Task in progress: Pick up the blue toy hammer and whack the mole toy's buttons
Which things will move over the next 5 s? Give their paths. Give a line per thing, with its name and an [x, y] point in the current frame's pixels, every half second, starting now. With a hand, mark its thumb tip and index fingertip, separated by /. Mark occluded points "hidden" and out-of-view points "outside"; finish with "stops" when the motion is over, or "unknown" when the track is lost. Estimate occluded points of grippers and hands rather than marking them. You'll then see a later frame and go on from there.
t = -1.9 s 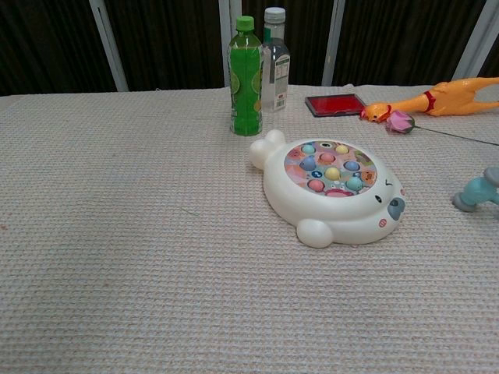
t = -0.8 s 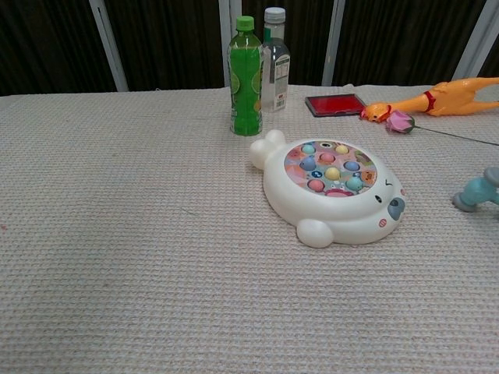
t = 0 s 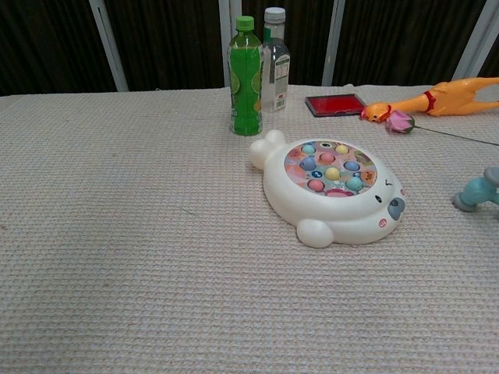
blue toy hammer: [483, 192] [483, 192] [483, 192] [483, 192] [483, 192] [482, 190] [481, 192] [481, 192] [482, 189] [484, 173] [481, 152]
black five-fingered robot hand: outside outside outside outside outside [495, 201]/[497, 190] [493, 203]/[497, 192] [492, 203]/[497, 192] [493, 200]/[497, 190] [495, 184]/[497, 174] [489, 162]/[492, 152]

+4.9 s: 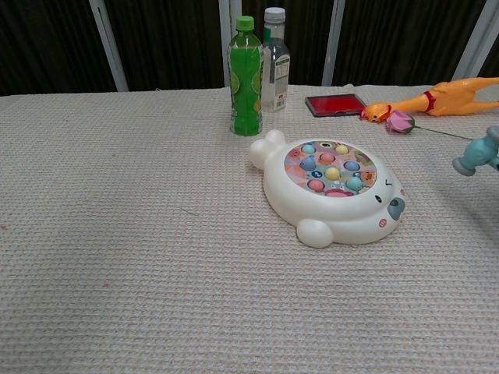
blue toy hammer: [485, 155] [463, 141] [424, 150] [394, 160] [400, 170] [397, 167] [383, 156] [376, 155] [372, 159] [370, 161] [407, 142]
black five-fingered robot hand: [497, 166]/[497, 155] [461, 144]/[465, 138] [417, 152]/[422, 144] [383, 161]/[388, 152] [390, 172]/[395, 163] [387, 171]/[394, 159] [373, 160]/[379, 150] [365, 159]/[372, 150] [362, 164]/[368, 154] [360, 165]/[366, 154] [397, 146]/[404, 137]

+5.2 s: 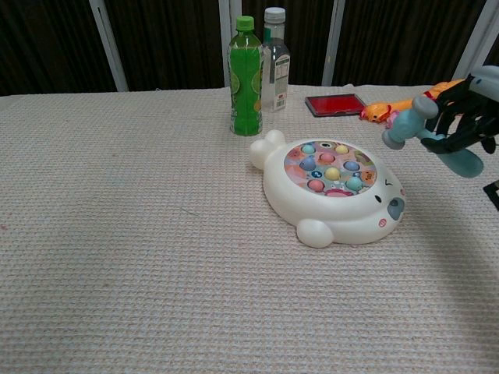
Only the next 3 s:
blue toy hammer: [431, 137] [479, 175] [485, 184] [487, 190] stops
black five-fingered robot hand: [421, 141]/[428, 131] [486, 187]/[492, 175] [495, 193]/[497, 183] outside outside outside outside

